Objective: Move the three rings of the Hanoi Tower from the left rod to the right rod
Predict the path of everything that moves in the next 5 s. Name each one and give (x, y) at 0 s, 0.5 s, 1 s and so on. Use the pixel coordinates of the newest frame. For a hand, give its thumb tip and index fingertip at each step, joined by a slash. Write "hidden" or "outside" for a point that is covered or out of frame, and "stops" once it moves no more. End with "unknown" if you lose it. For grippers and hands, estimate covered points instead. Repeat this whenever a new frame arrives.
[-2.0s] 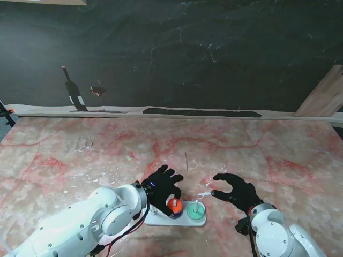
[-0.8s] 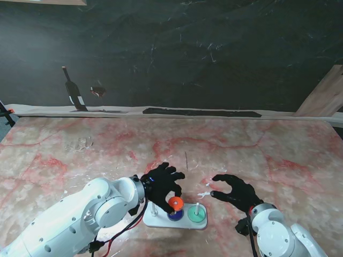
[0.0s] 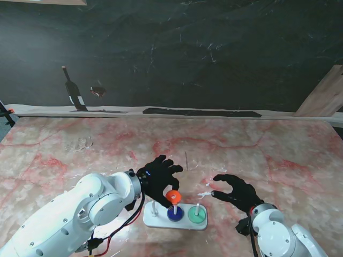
orange ring: (173, 197) (159, 197) (155, 198) (152, 199) (153, 200) (153, 202) (153, 208) (154, 212) (154, 212) (154, 213) hidden
left robot hand: (170, 207)/(175, 189) (156, 207)/(160, 189) (152, 208)/(156, 190) (149, 209)/(154, 192) (150, 210)/(154, 193) (150, 212)/(154, 194) (149, 215)/(155, 196) (152, 218)/(158, 197) (160, 221)/(167, 196) (166, 225)/(174, 198) (167, 230)/(178, 202)

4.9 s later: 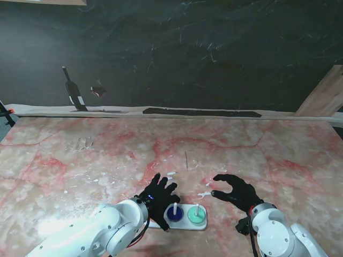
dark blue ring: (175, 214) (175, 214) (175, 214) (175, 214) (175, 214) (175, 215) (175, 215) (175, 214) (175, 211) (177, 208) (178, 205)
left robot hand: (167, 230)/(178, 201) (168, 229)/(180, 203) (169, 228)/(180, 205) (169, 226)/(180, 205) (170, 225)/(179, 205) (170, 224)/(178, 205) (170, 223)/(178, 205) (171, 222)/(178, 204) (172, 220)/(178, 202) (173, 217)/(179, 199) (174, 215)/(179, 195)

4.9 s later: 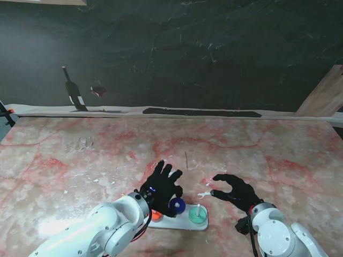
dark blue ring: (177, 206) (178, 203) (185, 203) (194, 204) (198, 204) (199, 205) (199, 206) (199, 207) (198, 215) stops
left robot hand: (174, 215)/(179, 196) (175, 213)/(180, 193) (182, 214)/(187, 193) (191, 214)/(197, 194) (195, 214)/(200, 194) (196, 215)/(201, 195) (197, 215)/(202, 196) (196, 216)/(202, 197) (195, 218)/(206, 193) (172, 216)/(176, 187) (159, 222)/(162, 191)

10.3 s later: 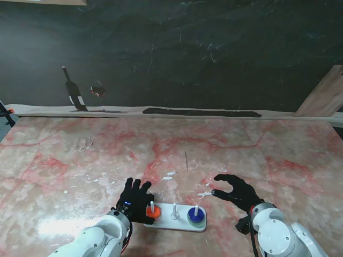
orange ring: (153, 212) (154, 211) (154, 213) (154, 214) (154, 214) (154, 214) (154, 214) (153, 214) (154, 211) (155, 209) (158, 208)
left robot hand: (153, 222)/(152, 201) (155, 222)/(154, 201) (155, 223)/(156, 202) (155, 224)/(158, 204) (155, 224)/(158, 205) (155, 224)/(157, 205) (156, 224)/(156, 205) (156, 224)/(156, 205) (156, 222)/(157, 203) (156, 220)/(157, 201) (160, 219)/(161, 199)

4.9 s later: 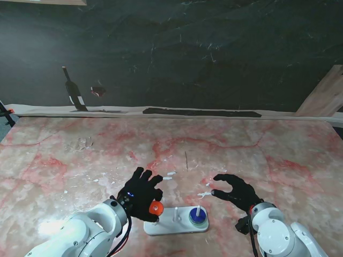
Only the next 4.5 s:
orange ring: (156, 208) (168, 206) (188, 207) (198, 207) (198, 206) (198, 207) (198, 207) (198, 209) (197, 210) (197, 214)
left robot hand: (158, 220)/(159, 199) (169, 218)/(171, 198) (188, 218)/(192, 199) (197, 218)/(202, 199) (198, 217)/(203, 198) (198, 218)/(203, 198) (198, 218)/(202, 199) (197, 220)/(202, 201) (196, 221)/(201, 202) (195, 221)/(204, 201)

